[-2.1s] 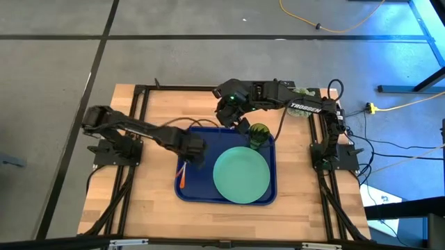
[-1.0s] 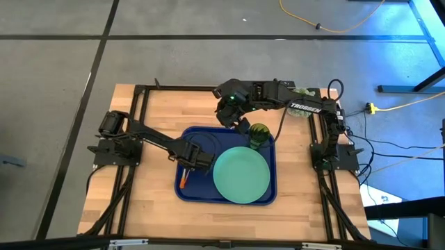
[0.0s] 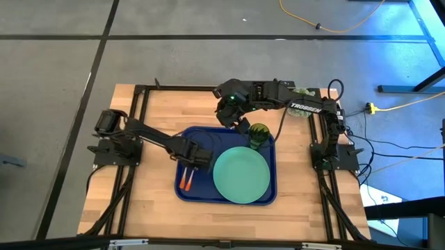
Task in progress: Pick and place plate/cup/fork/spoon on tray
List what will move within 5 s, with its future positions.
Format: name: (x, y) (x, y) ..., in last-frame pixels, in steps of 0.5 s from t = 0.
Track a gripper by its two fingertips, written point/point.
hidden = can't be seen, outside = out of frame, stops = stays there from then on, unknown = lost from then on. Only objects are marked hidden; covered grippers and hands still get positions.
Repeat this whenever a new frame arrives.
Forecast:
mint green plate: (241, 175) (241, 175) (241, 175) (241, 175) (241, 175) (241, 175) (234, 174) (228, 173) stops
robot's left gripper: (194, 165)/(197, 165) (194, 150)/(196, 151) (194, 143)/(194, 143) (194, 143)/(194, 143) (194, 144)/(194, 144) (194, 145)/(194, 145) (194, 145)/(194, 145) (194, 145)/(194, 145) (175, 162)/(175, 162) (180, 167)/(180, 167) (181, 168)/(181, 168)
robot's right gripper: (218, 116)/(215, 112) (224, 117)/(223, 116) (250, 140)/(250, 140) (274, 162)/(274, 162) (277, 176)/(277, 176) (272, 180)/(272, 180) (264, 181)/(264, 181) (257, 177)/(257, 177) (271, 177)/(271, 177) (268, 173)/(268, 173) (265, 172)/(265, 172)

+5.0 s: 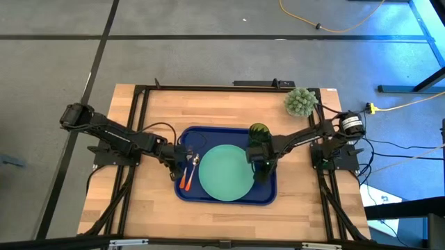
robot's left gripper: (181, 168)/(181, 168) (181, 168)/(181, 168) (183, 161)/(183, 161) (165, 126)/(165, 126) (131, 108)/(131, 108) (125, 103)/(125, 103) (141, 107)/(141, 107) (166, 117)/(166, 117) (174, 123)/(174, 123) stops
robot's right gripper: (265, 172)/(265, 172) (263, 168)/(263, 168) (261, 154)/(261, 154) (273, 123)/(273, 123) (297, 117)/(297, 117) (323, 122)/(323, 122) (326, 127)/(326, 127) (314, 133)/(314, 133) (307, 136)/(307, 136) (288, 145)/(288, 145) (279, 149)/(279, 149)

